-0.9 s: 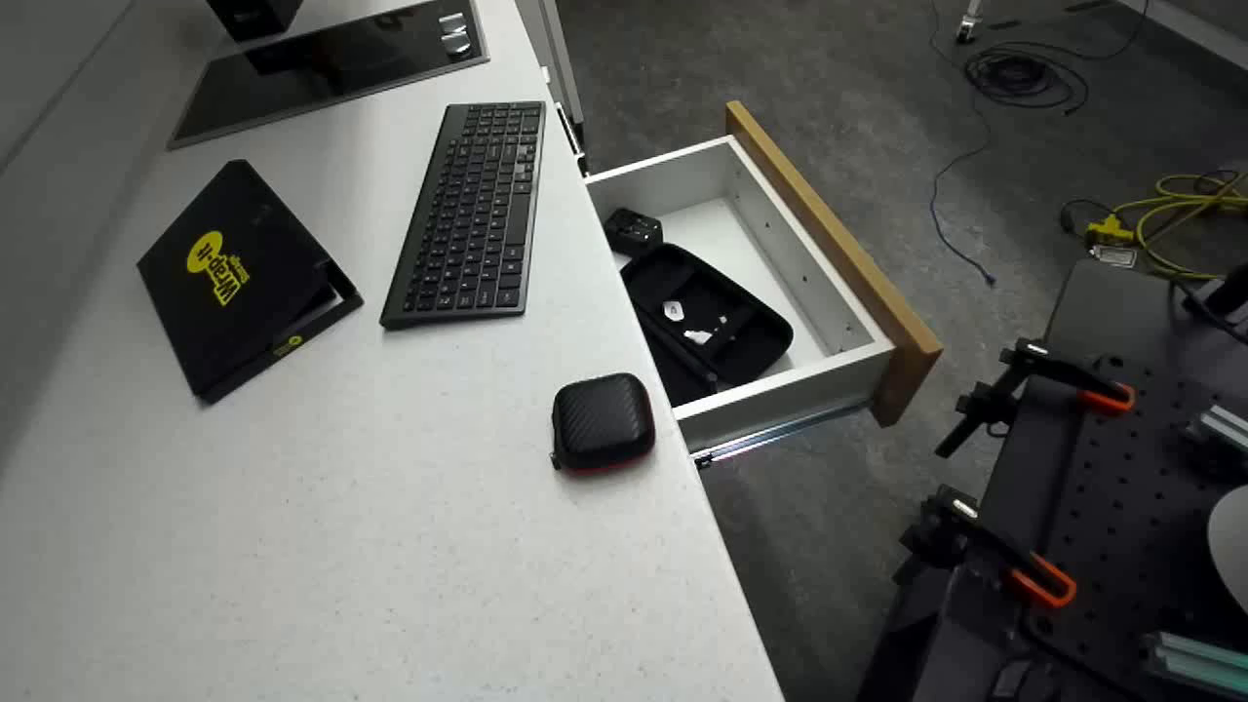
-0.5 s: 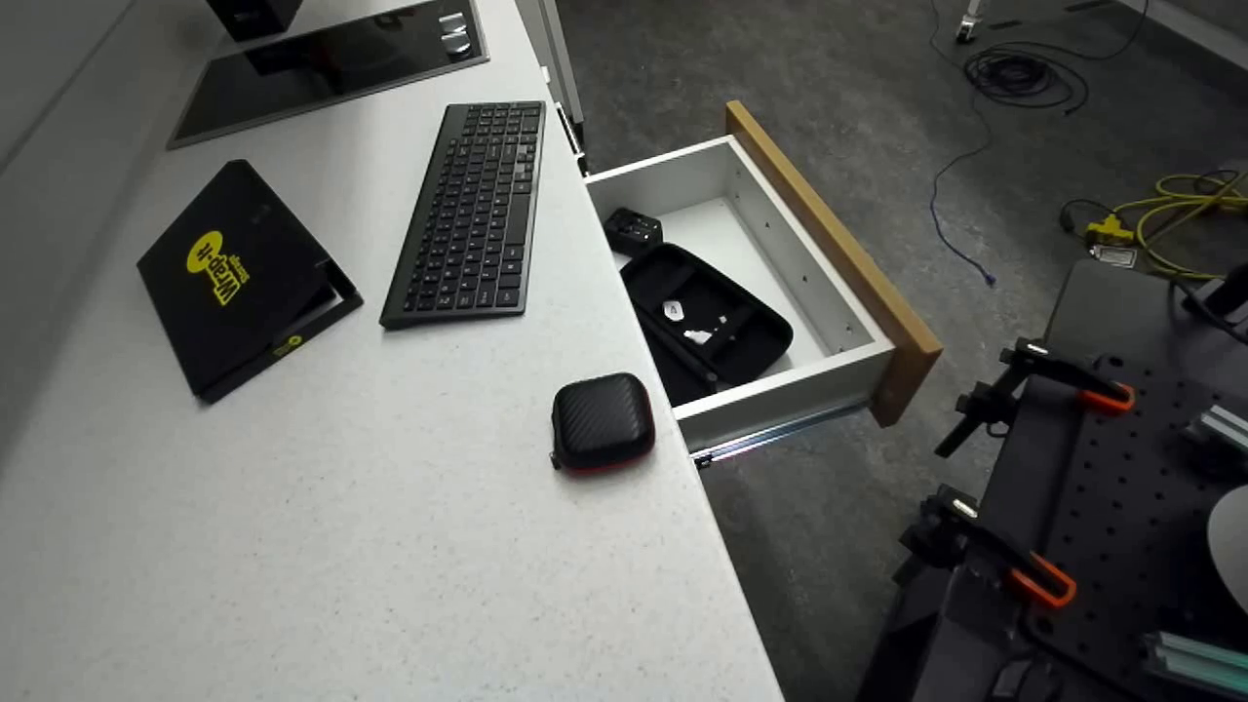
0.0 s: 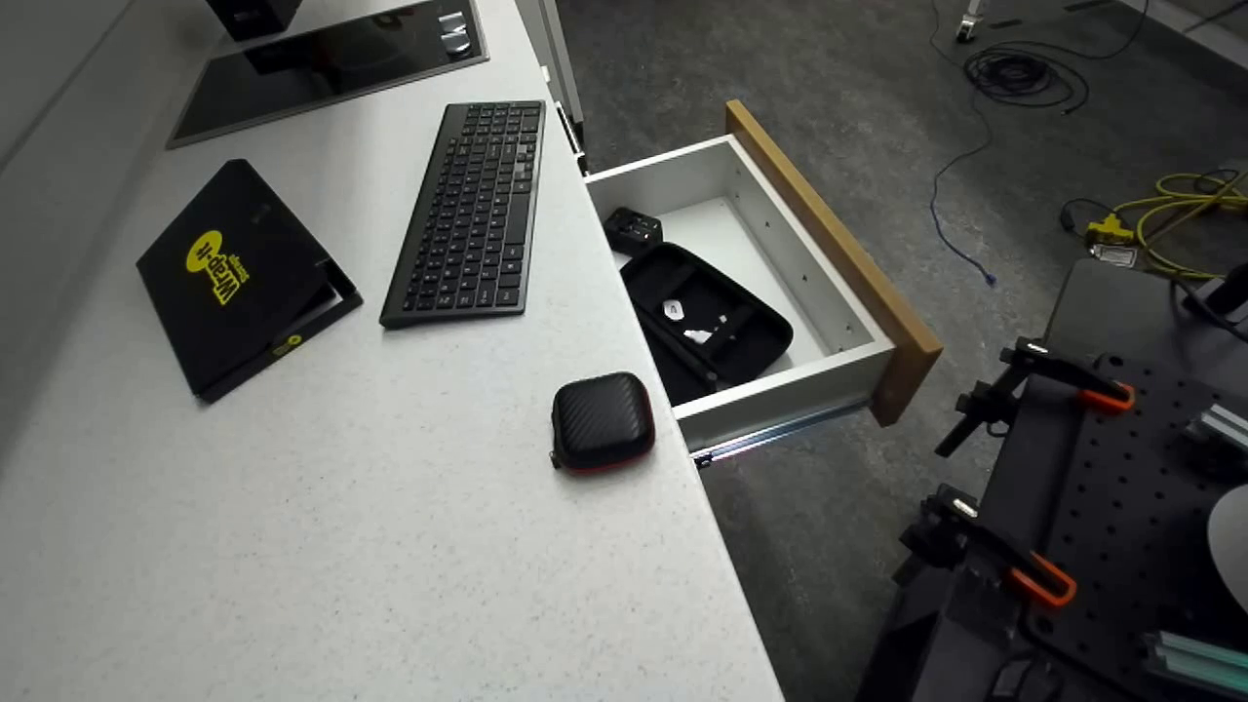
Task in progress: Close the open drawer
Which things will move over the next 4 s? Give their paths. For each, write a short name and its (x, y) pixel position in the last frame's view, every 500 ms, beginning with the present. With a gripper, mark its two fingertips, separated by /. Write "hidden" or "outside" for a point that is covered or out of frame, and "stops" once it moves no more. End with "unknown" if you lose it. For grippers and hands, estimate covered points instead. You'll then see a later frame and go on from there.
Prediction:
white drawer with wooden front: (741, 289) (741, 289) (741, 289) (741, 289) (709, 298) (668, 310) (627, 322) (610, 327) (601, 330)
robot gripper: outside (887, 94)/(944, 53) (884, 94)/(942, 53) (864, 154)/(921, 114) (814, 191)/(870, 158) (757, 220)/(811, 196) (700, 250)/(753, 233) (682, 256)/(735, 241) (673, 257)/(727, 244)

